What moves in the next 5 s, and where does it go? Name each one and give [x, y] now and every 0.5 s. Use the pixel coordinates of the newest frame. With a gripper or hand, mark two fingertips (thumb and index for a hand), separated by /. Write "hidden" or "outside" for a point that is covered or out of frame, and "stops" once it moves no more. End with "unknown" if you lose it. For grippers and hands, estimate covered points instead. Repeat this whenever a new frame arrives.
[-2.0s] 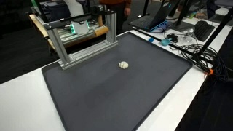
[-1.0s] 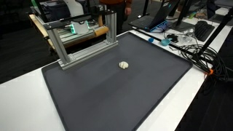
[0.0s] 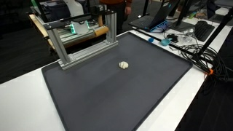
wooden dough roller: [101, 28] [101, 28] [101, 28] [101, 28] [101, 28] [101, 28] [101, 28] [101, 28] [102, 28] [103, 27] [106, 26]
gripper: outside [93, 1]/[105, 0] [94, 2]/[106, 1] [93, 5]/[105, 4] [93, 6]/[104, 5] [95, 6]/[105, 5] [95, 7]/[105, 5] [94, 10]/[104, 8] [95, 10]/[103, 8] [96, 10]/[102, 9] [101, 3]/[107, 2]

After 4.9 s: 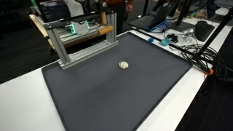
wooden dough roller: [105, 26] [111, 27] [116, 28] [122, 31] [122, 40] [122, 49] [124, 55] [125, 58] [124, 59] [127, 61] [133, 65]
human hand: [127, 11]/[130, 13] [130, 10]/[133, 12] [134, 9]/[136, 11] [138, 10]/[140, 12] [139, 12]/[141, 14] [139, 13]/[141, 15] [139, 13]/[141, 15] [140, 13]/[142, 15] outside outside outside
gripper: [99, 7]/[105, 6] outside [111, 1]/[118, 1] [118, 8]/[125, 7] [120, 27]/[127, 25] [119, 32]/[126, 30] [123, 40]/[129, 38] [124, 44]/[130, 42] [122, 45]/[129, 43] [126, 47]/[132, 45] [133, 50]/[140, 48]

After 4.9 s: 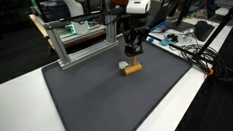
wooden dough roller: [133, 66] [133, 58] [128, 58] [123, 59] [120, 58] [120, 56] [124, 41] [124, 40] [124, 41] [126, 43] [128, 46]
human hand: outside outside outside outside outside outside [139, 13]/[141, 15] outside outside outside [138, 4]/[140, 5]
gripper: [131, 51]/[138, 49] [132, 39]/[139, 38] [125, 47]/[132, 46] [122, 45]/[128, 44] [120, 45]/[127, 44] [120, 43]/[126, 42] [127, 24]/[131, 23] [131, 23]/[134, 22] [132, 25]/[133, 23] [136, 26]/[135, 24] [139, 28]/[135, 25]

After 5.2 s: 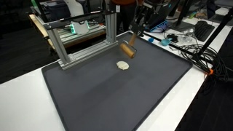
wooden dough roller: [130, 47] [130, 50] [129, 54] [127, 57] [125, 59] [122, 61] [121, 62] [122, 59] [128, 49] [141, 39] [140, 35]
gripper: [141, 30]/[136, 27] [141, 34]/[136, 31] [138, 40]/[133, 37] [135, 43]/[130, 40] [134, 44]/[129, 41] [133, 46]/[128, 43] [131, 49]/[127, 45] [132, 48]/[129, 44] [138, 27]/[135, 26] [145, 18]/[143, 18] [144, 15]/[144, 14]

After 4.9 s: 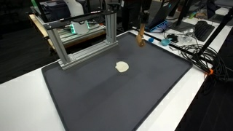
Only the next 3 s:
wooden dough roller: [141, 37] [133, 26] [124, 25] [112, 20] [108, 23] [104, 25] [101, 26]
gripper: [144, 17]/[144, 16] [126, 7]/[129, 4] [122, 7]/[126, 5] outside [102, 2]/[109, 1] [99, 6]/[105, 4] [95, 6]/[101, 5]

